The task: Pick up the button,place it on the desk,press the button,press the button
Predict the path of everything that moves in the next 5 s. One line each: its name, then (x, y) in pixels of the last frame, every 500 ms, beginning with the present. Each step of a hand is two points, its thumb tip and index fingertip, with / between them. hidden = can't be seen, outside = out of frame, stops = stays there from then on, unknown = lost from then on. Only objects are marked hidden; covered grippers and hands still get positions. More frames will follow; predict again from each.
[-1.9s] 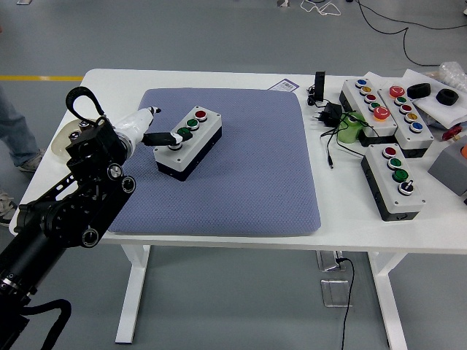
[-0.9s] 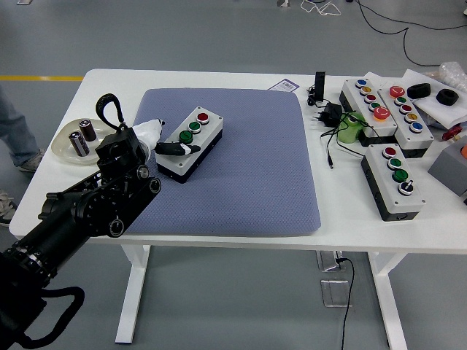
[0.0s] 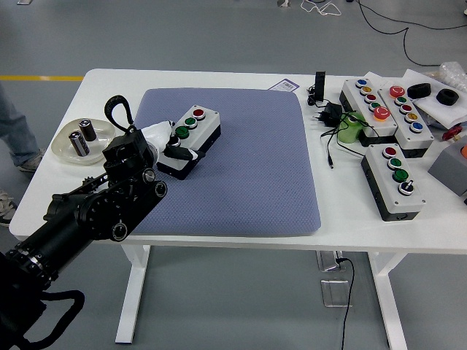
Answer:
grey four-button control box: (188, 141) (188, 142) (186, 141) (187, 139) (199, 127) (236, 114) (246, 145) (233, 164) (225, 165) stops
white and black robot hand: (204, 155)/(174, 123) (201, 160)/(170, 126) (196, 161)/(165, 125) (193, 156)/(165, 124) (202, 142)/(175, 112) (233, 135)/(212, 97) (234, 163)/(234, 120) (220, 180)/(223, 140) (207, 185)/(214, 138) (215, 138)/(209, 77) (219, 126)/(220, 86)

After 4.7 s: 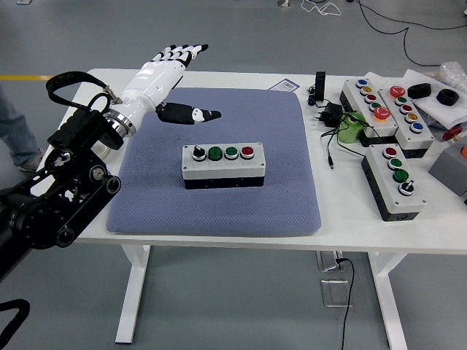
white and black robot hand: (220, 114)/(207, 47) (218, 134)/(228, 112) (216, 153)/(232, 139) (216, 166)/(232, 150) (229, 166)/(244, 150) (234, 168)/(249, 151) (227, 176)/(242, 157) (236, 120)/(243, 85) (209, 93)/(191, 71) (142, 70)/(146, 84) (109, 61)/(125, 75)

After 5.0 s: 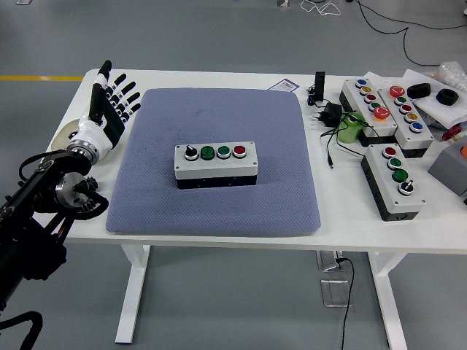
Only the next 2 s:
white and black robot hand: (109, 61)/(125, 75) (109, 64)/(125, 79) (97, 60)/(113, 74) (74, 62)/(91, 72) (61, 71)/(78, 79)

